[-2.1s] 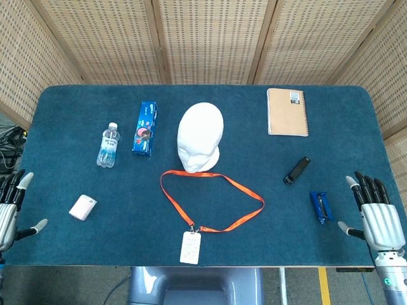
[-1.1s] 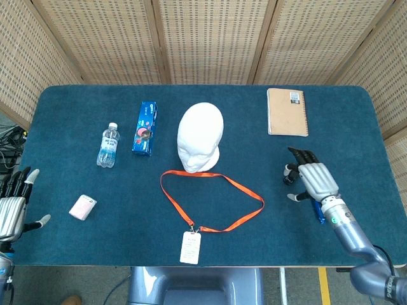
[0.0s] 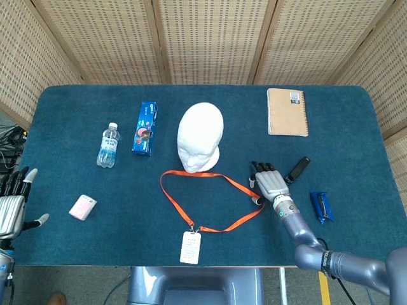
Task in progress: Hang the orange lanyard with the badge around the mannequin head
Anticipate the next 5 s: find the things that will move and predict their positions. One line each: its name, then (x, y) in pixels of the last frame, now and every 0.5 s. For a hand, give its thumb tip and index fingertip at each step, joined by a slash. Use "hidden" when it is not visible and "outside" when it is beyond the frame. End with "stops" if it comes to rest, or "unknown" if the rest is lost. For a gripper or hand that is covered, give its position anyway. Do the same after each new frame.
left robot hand: (48, 215)/(36, 170) (48, 215)/(37, 170) (48, 215)/(37, 170) (48, 215)/(37, 170) (79, 197)/(76, 152) (134, 173)/(137, 147) (163, 171)/(170, 161) (169, 176)/(174, 168) (169, 176)/(172, 172) (166, 176)/(168, 173) (160, 181)/(162, 177)
right robot hand: (253, 199)/(252, 187) (255, 201)/(254, 189) (254, 198)/(255, 193) (253, 196)/(254, 192) (252, 193)/(254, 189) (253, 190)/(254, 186) (253, 188)/(254, 184) (254, 187)/(255, 183) (255, 186)/(256, 183) (253, 187)/(254, 183) (250, 188)/(251, 184)

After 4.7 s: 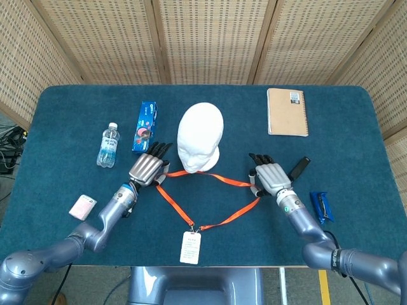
orange lanyard with badge: (202, 213) (200, 214) (199, 214) (194, 201) (190, 174) (189, 162) (189, 149) (190, 141) (187, 150) (185, 160) (185, 161)
left robot hand: (164, 176)/(166, 173) (157, 184)/(160, 180) (154, 185)/(157, 181) (149, 171)/(152, 168) (144, 152)/(147, 148) (143, 136)/(146, 131) (143, 123)/(145, 118) (143, 116)/(145, 110) (143, 118)/(138, 85) (134, 129)/(128, 79) (129, 162)/(134, 125)
right robot hand: (252, 187)/(253, 184) (249, 189)/(249, 185) (249, 190)/(249, 186) (249, 179)/(249, 176) (249, 161)/(250, 157) (244, 139)/(246, 135) (242, 118)/(244, 115) (244, 106)/(245, 102) (248, 110)/(252, 79) (260, 125)/(265, 76) (287, 157)/(289, 109)

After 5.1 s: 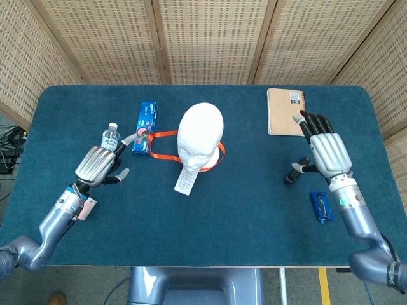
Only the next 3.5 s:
orange lanyard with badge: (185, 161) (185, 161) (185, 160) (185, 158) (186, 169) (192, 186) (193, 189) (193, 189)
left robot hand: (128, 170)/(136, 136) (144, 186)/(163, 166) (164, 193)/(180, 177) (171, 196)/(185, 183) (173, 207)/(188, 195) (181, 226)/(194, 221) (179, 224)/(193, 218) (151, 202)/(165, 184)
right robot hand: (293, 165)/(294, 117) (326, 210)/(326, 165) (332, 213)/(335, 168) stops

